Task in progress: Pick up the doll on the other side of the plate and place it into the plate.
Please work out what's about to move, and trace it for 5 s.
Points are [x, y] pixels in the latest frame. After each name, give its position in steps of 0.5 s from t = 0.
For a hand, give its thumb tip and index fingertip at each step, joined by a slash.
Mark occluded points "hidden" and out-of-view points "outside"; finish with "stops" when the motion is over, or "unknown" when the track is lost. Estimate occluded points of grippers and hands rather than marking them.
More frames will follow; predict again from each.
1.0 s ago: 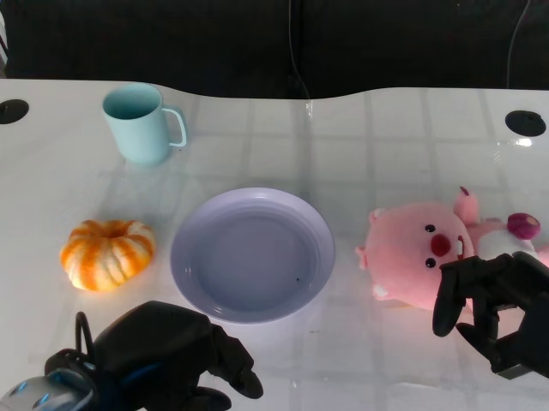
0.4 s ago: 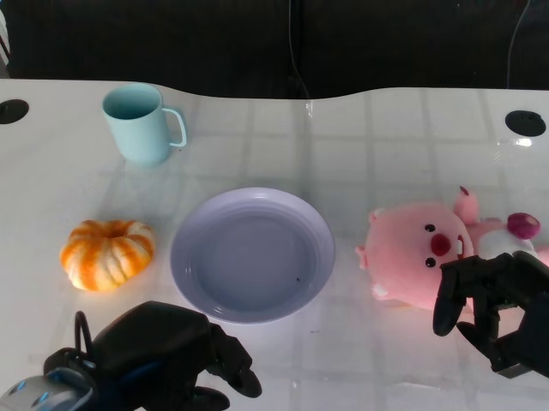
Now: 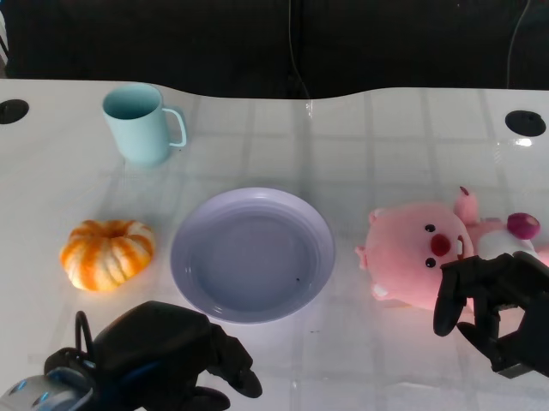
pink plush doll: [451, 255] [451, 255] [451, 255] [451, 255] [451, 253] [450, 245] [449, 233] [443, 227] [426, 237] [401, 208] [341, 196]
hand on the left: [226, 402]/[256, 393] [226, 401]/[257, 392] [226, 399]/[257, 390] [226, 400]/[257, 390] [229, 400]/[259, 391] [233, 402]/[263, 392] [238, 404]/[267, 394] [244, 409]/[272, 400] [247, 409]/[278, 409] [239, 409]/[270, 406] [244, 409]/[274, 408]
hand on the right: [459, 325]/[441, 332] [453, 313]/[426, 301] [450, 303]/[417, 266] [463, 302]/[452, 213] [471, 297]/[470, 213] [473, 283]/[474, 217] [471, 262]/[470, 206] [464, 254]/[461, 201] [447, 270]/[446, 214] [424, 245]/[429, 181] [370, 235]/[368, 161]

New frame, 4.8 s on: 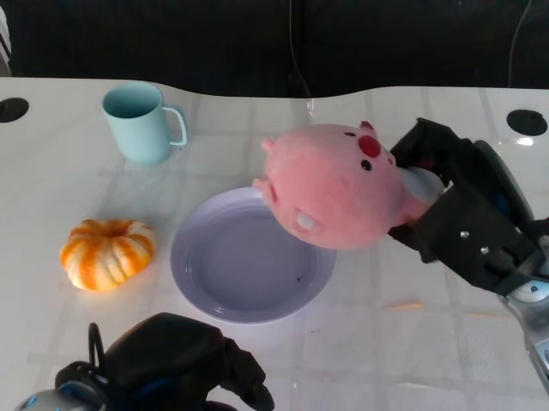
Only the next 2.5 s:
pink plush doll: [364, 190] [295, 209] [246, 214] [231, 233] [230, 237] [230, 237]
lavender plate: [252, 255] [252, 255] [240, 254] [229, 256] stops
hand on the left: [238, 409]/[269, 408] [256, 409]/[286, 407] [259, 409]/[290, 406] [257, 409]/[289, 409] [251, 409]/[281, 405] [243, 406]/[272, 400]
hand on the right: [390, 231]/[391, 156] [329, 244]/[321, 171] [292, 249]/[278, 179] [289, 229]/[273, 160] [346, 259]/[325, 213] [416, 301]/[389, 285]

